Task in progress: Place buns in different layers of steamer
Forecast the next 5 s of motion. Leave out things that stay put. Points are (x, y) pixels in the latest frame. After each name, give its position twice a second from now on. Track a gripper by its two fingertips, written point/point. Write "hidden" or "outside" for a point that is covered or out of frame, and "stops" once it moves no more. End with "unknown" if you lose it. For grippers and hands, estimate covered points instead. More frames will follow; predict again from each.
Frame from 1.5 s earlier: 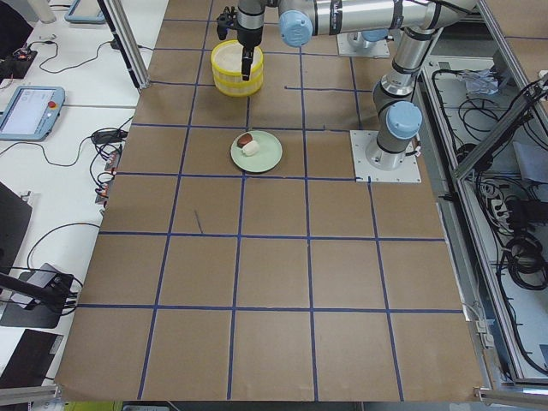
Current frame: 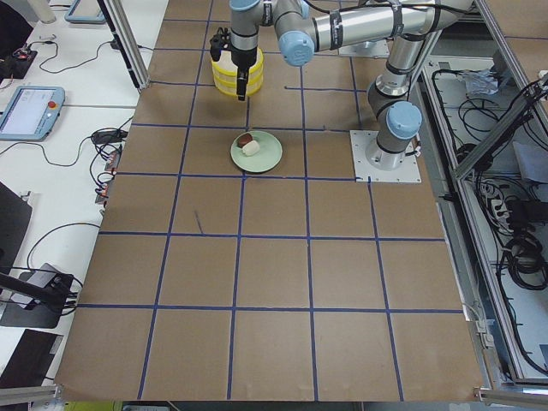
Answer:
yellow steamer layer with white liner: (237, 62) (237, 62) (237, 62) (234, 61) (230, 61) (226, 60) (228, 44) (231, 25) (234, 13) stops
robot's left gripper: (242, 98)/(244, 79) (247, 128)/(249, 109) (243, 143)/(245, 124) (244, 154)/(244, 136) (248, 156)/(248, 139) (248, 152)/(248, 144) (242, 142)/(242, 142) (238, 130)/(238, 129) (246, 145)/(248, 132) (248, 155)/(249, 139) (250, 159)/(251, 144)
robot's right gripper: outside outside (230, 33)/(233, 20) (229, 52)/(233, 40) (231, 57)/(235, 46) (232, 52)/(233, 50) (229, 28)/(230, 27) (232, 0)/outside (239, 1)/outside stops

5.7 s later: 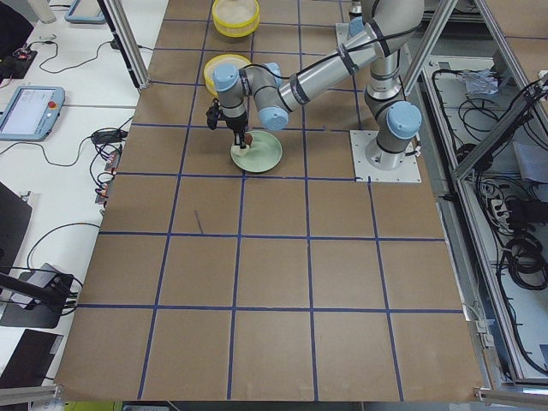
white bun: (241, 150) (237, 109) (233, 73) (231, 80) hidden hidden hidden hidden hidden hidden hidden
brown bun: (245, 140) (245, 140) (245, 140) (245, 140) (245, 140) (245, 140) (245, 141) (244, 142) (244, 143) (235, 125) (226, 98)
yellow steamer layer with white liner: (235, 15) (235, 15) (235, 15) (235, 15) (231, 23) (227, 31) (225, 39) (227, 50) (228, 60) (229, 63) (229, 64)
robot's left gripper: (243, 147)/(243, 145) (236, 102)/(236, 101) (232, 71)/(232, 70) (231, 73)/(229, 67) (230, 78)/(227, 60) (223, 100)/(224, 82) (239, 137)/(240, 119) (244, 146)/(245, 129) (246, 149)/(247, 138) (238, 137)/(239, 135) (226, 96)/(226, 94)
robot's right gripper: (239, 2)/(239, 0) (239, 2)/(239, 1) (239, 2)/(239, 1) (239, 2)/(239, 1) outside (235, 8)/(236, 7) (239, 38)/(240, 37) (242, 53)/(243, 52) stops

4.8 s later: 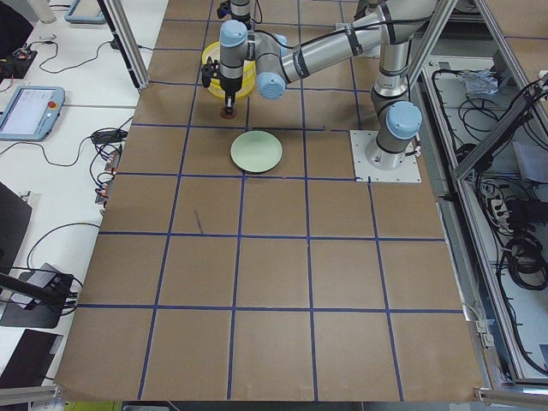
brown bun: (228, 112) (225, 79) (224, 71) (223, 65) (228, 59) (231, 57) (230, 64) (230, 70) stops
robot's left gripper: (230, 114)/(230, 113) (226, 82)/(226, 80) (224, 73)/(224, 71) (225, 66)/(225, 64) (229, 52)/(228, 50) (232, 58)/(229, 43) (230, 57)/(227, 37) (231, 71)/(232, 51) (258, 85)/(256, 67) (263, 85)/(261, 67) (263, 85)/(261, 67)
robot's right gripper: (241, 52)/(242, 51) (242, 54)/(243, 53) (242, 55)/(244, 53) (240, 24)/(249, 15) outside outside outside stops

